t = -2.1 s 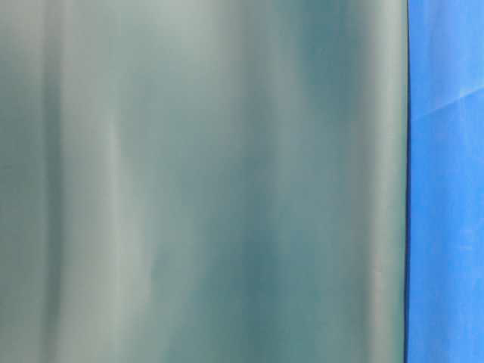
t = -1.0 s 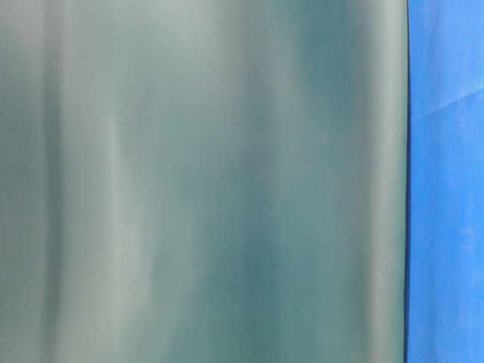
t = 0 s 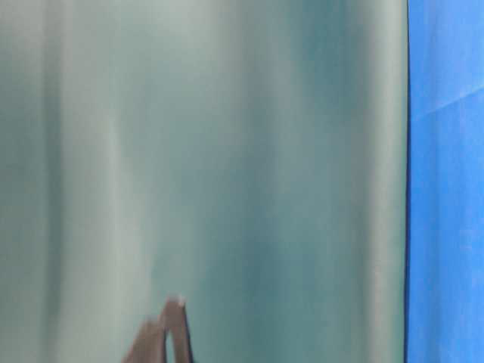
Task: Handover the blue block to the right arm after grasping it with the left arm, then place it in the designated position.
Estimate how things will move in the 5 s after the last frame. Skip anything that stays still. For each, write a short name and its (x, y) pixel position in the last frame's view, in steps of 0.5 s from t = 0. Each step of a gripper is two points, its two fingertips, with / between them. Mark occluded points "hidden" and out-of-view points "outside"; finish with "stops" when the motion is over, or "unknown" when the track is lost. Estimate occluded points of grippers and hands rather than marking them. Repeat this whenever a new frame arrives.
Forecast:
robot's left gripper: (160, 304)/(130, 338) (194, 148)/(175, 137) (217, 110)/(205, 86) (296, 112)/(305, 88) (331, 127)/(353, 110) (331, 127)/(353, 111) (331, 127)/(353, 111) (331, 121)/(354, 104) (407, 116)/(450, 96) outside outside

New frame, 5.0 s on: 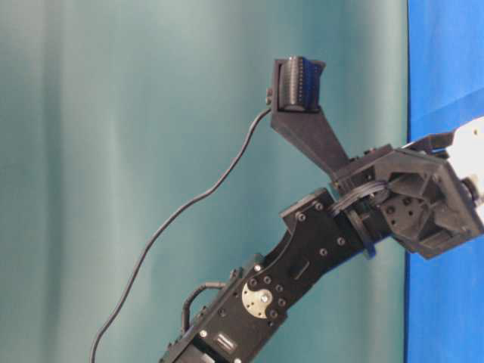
blue block: hidden hidden hidden (457, 133) (339, 141) (312, 140) (294, 138) (294, 138) (278, 139) (228, 168) (164, 201)
robot's left gripper: outside outside outside (449, 122)/(478, 113) (323, 134)/(333, 126) (287, 130)/(292, 123) (287, 131)/(292, 123) (287, 130)/(292, 122) (275, 132)/(278, 124) (221, 165)/(215, 162) (153, 194)/(137, 196)

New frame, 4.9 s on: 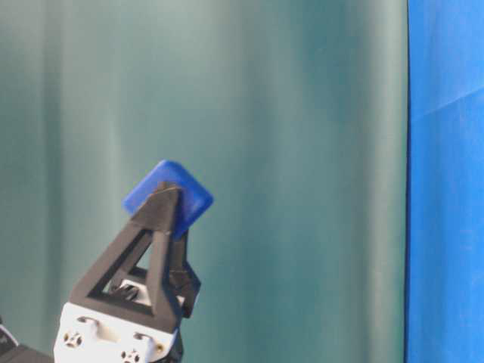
robot's right gripper: outside outside outside outside outside outside outside outside outside (164, 21)/(58, 46) (166, 155)/(64, 175)

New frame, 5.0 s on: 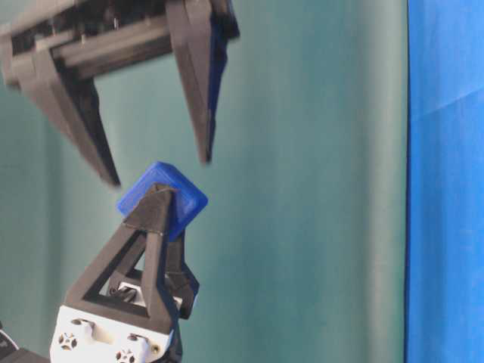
blue block: (162, 201) (159, 201) (158, 201) (158, 201) (161, 203) (151, 149) (135, 85) (136, 60) (140, 57) (147, 49) (145, 44)
robot's right gripper: (166, 151)/(64, 171) (165, 197)/(66, 214) (154, 200)/(99, 212) (155, 200)/(100, 212) (159, 200)/(104, 211) (153, 160)/(98, 173) (133, 71)/(81, 85) (137, 56)/(87, 72) (124, 53)/(100, 72) (111, 49)/(127, 63) (104, 45)/(125, 58)

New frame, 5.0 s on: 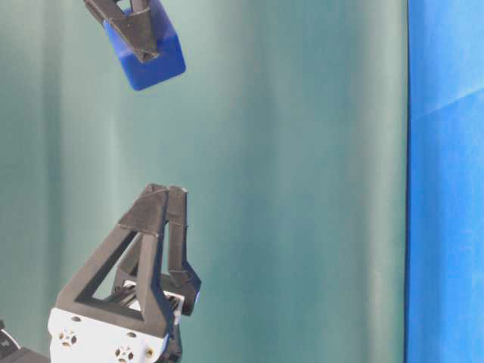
blue block: (144, 44) (145, 44) (147, 43) (149, 43) (193, 22) (225, 6) (224, 6) (248, 17) (377, 71) (466, 127) hidden
robot's right gripper: (105, 45)/(126, 58) (104, 44)/(125, 58) (109, 44)/(129, 57) (110, 44)/(130, 57) (158, 33)/(171, 43) (200, 10)/(207, 21) (199, 11)/(206, 22) (229, 28)/(232, 39) (358, 98)/(350, 106) (466, 165)/(449, 167) outside

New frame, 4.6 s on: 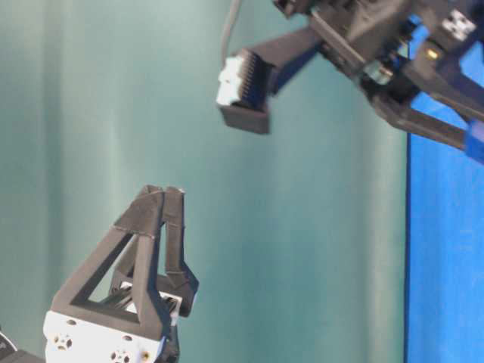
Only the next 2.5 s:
robot's right gripper: (481, 176)/(463, 177) outside outside (473, 194)/(453, 182) (306, 141)/(312, 135) (190, 73)/(214, 76)

